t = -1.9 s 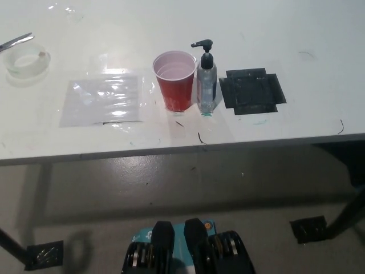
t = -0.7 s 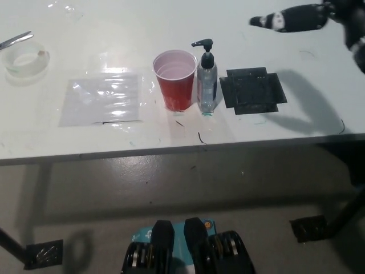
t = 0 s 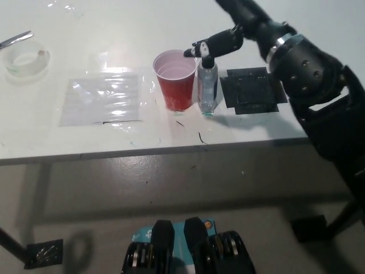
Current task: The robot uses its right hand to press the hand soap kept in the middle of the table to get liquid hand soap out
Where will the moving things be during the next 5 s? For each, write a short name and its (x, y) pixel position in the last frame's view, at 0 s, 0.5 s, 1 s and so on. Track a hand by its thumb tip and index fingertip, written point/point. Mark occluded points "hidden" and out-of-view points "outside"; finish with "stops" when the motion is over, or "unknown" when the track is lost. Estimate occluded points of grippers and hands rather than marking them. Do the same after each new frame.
black five-fingered robot hand: (184, 54)/(175, 0) (192, 85)/(178, 10) (206, 90)/(190, 20) (191, 81)/(166, 11) (205, 87)/(182, 23) (207, 94)/(184, 33) (207, 97)/(181, 37) (213, 96)/(183, 38) (213, 97)/(181, 40) (196, 103)/(170, 45) (209, 101)/(179, 46)

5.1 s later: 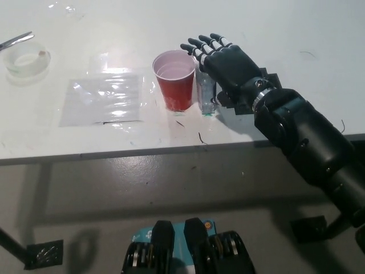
black five-fingered robot hand: (211, 100)/(180, 46) (205, 102)/(175, 47) (203, 101)/(176, 46) (204, 101)/(178, 45) (206, 101)/(182, 44) (206, 101)/(184, 43) (208, 100)/(185, 43) (214, 92)/(185, 33) (213, 75)/(183, 14) (244, 69)/(230, 4) (302, 107)/(321, 29)

